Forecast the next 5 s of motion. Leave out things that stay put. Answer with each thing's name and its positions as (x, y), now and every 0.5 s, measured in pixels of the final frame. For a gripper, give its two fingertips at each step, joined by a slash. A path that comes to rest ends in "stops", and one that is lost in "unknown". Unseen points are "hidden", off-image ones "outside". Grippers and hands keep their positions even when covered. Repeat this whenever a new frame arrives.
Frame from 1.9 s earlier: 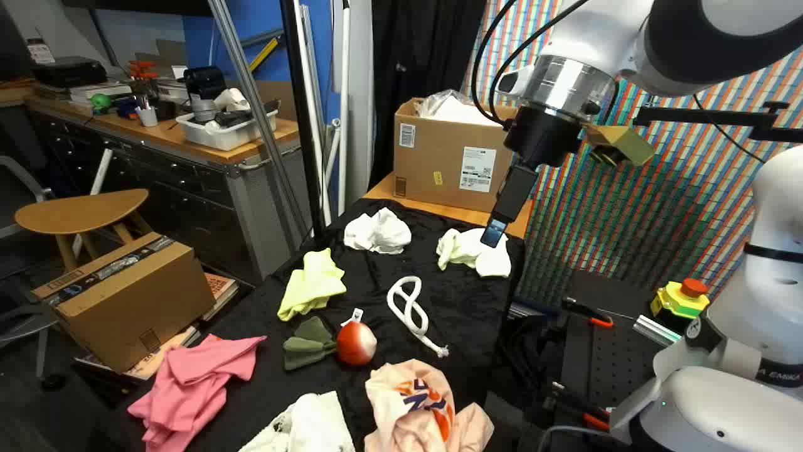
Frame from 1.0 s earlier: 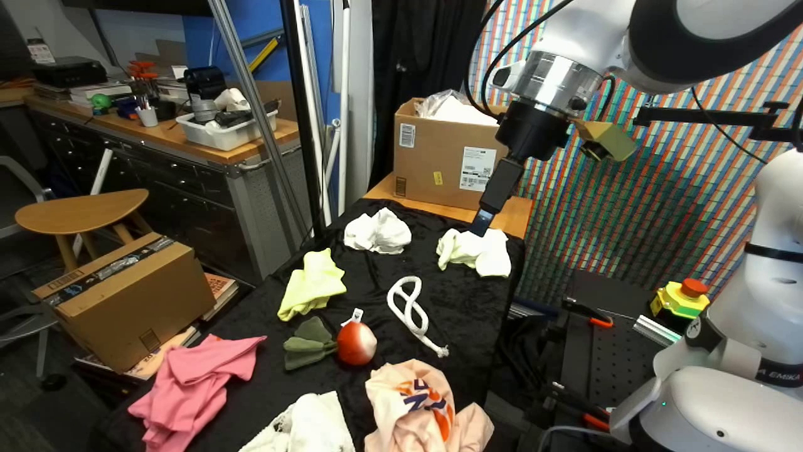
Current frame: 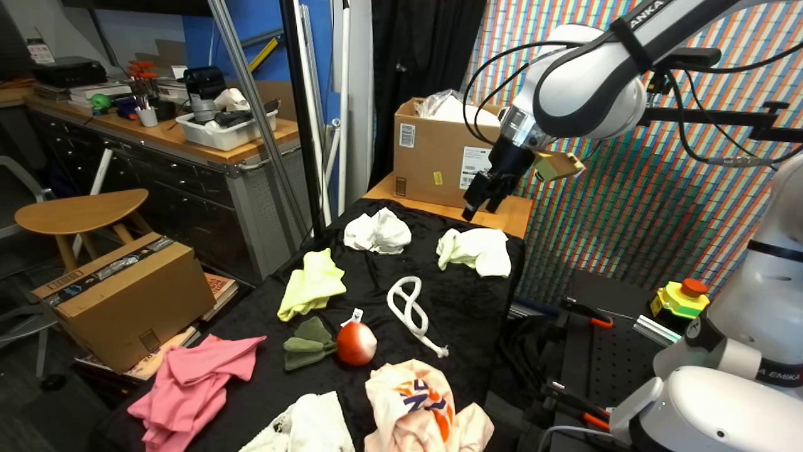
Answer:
pale green cloth: (474, 251) (474, 251) (474, 251) (474, 251) (474, 251) (474, 252) (471, 249) (465, 239) (458, 228) (453, 209) (449, 191)
gripper: (488, 210)/(467, 218) (491, 230)/(468, 235) (492, 244)/(468, 250) (496, 253)/(471, 259) (497, 247)/(471, 252) (487, 251)/(475, 254) (478, 257)/(476, 257) (470, 245)/(467, 245) (477, 211)/(474, 211) (468, 177)/(465, 177) (463, 154)/(461, 154)

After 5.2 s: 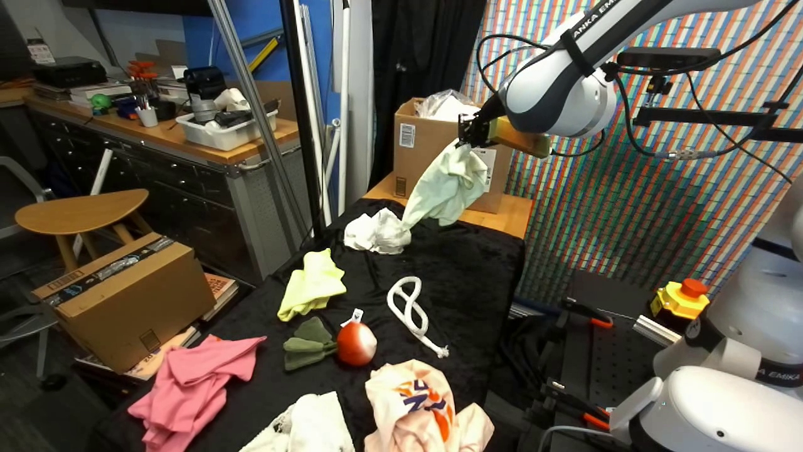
pale green cloth: (448, 185) (428, 193) (409, 201) (386, 230) (358, 227) (348, 225) (344, 227) (347, 241) (355, 262) stops
gripper: (459, 149)/(456, 148) (446, 146)/(442, 145) (424, 155)/(421, 155) (399, 184)/(396, 185) (367, 176)/(363, 176) (355, 177)/(351, 177) (354, 178)/(351, 179) (355, 180)/(341, 183) (355, 196)/(322, 206) (348, 243)/(313, 263) (383, 270)/(354, 295)

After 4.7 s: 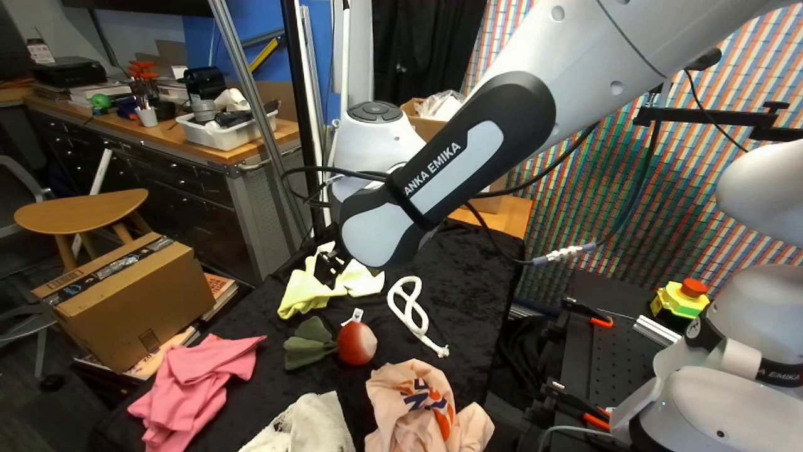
gripper: (362, 260)/(330, 284) (400, 275)/(372, 298) (423, 291)/(395, 310) (429, 304)/(398, 316) (426, 312)/(391, 318) (433, 316)/(395, 315) (437, 308)/(400, 303) (439, 306)/(405, 302) (427, 305)/(415, 303) (422, 299)/(419, 298) (415, 307)/(411, 306)

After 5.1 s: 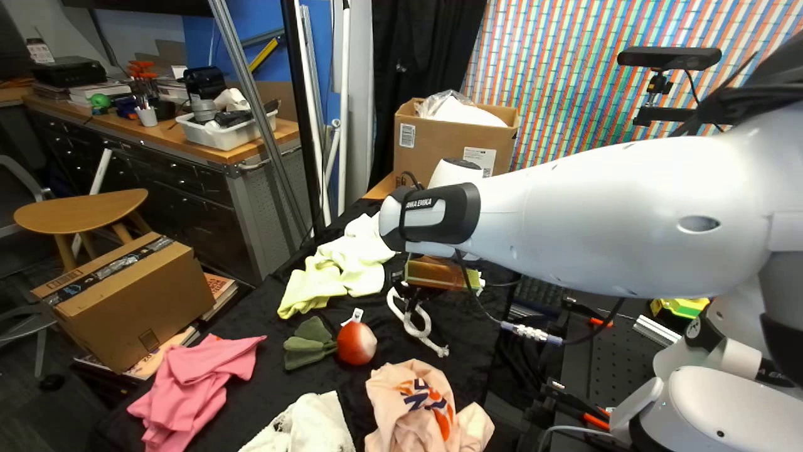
white rope: (413, 316) (413, 318) (413, 318) (413, 319) (411, 317) (408, 313) (406, 303) (396, 284) (385, 264) (375, 244) (357, 237)
gripper: (413, 310)/(409, 309) (422, 320)/(411, 320) (435, 321)/(404, 321) (436, 317)/(400, 317) (427, 315)/(406, 315) (416, 310)/(413, 310) (409, 279)/(405, 279) (393, 234)/(389, 233) (383, 195)/(379, 193) (380, 164)/(377, 162) (361, 158)/(351, 154)

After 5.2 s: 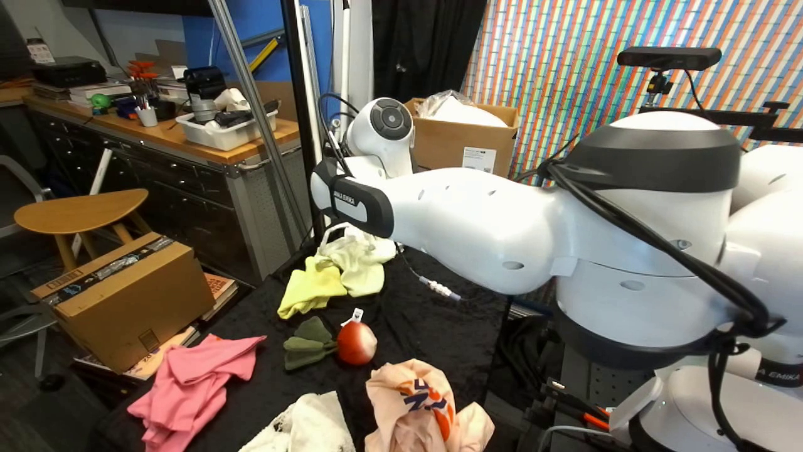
gripper: (355, 163)/(336, 158) (346, 192)/(311, 193) (339, 239)/(303, 251) (352, 270)/(321, 290) (365, 293)/(346, 318) (349, 335)/(339, 373) (320, 385)/(314, 436) (314, 399)/(311, 451) (309, 414)/outside (306, 417)/outside (296, 424)/outside

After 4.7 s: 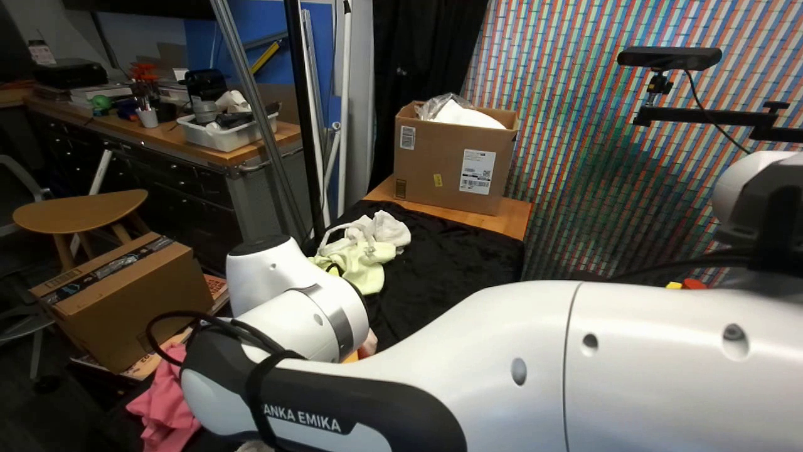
off-white towel: (305, 433) (303, 436) (292, 431) (276, 412) (271, 370) (293, 314) (322, 278) (343, 260) (357, 247) (360, 259) (359, 262)
gripper: (305, 420)/outside (294, 430)/outside (290, 439)/(289, 449) (277, 395)/(276, 400) (288, 321)/(285, 325) (321, 261)/(318, 263) (352, 233)/(349, 234) (371, 220)/(368, 220) (382, 204)/(379, 203) (382, 213)/(368, 209) (380, 235)/(347, 231)

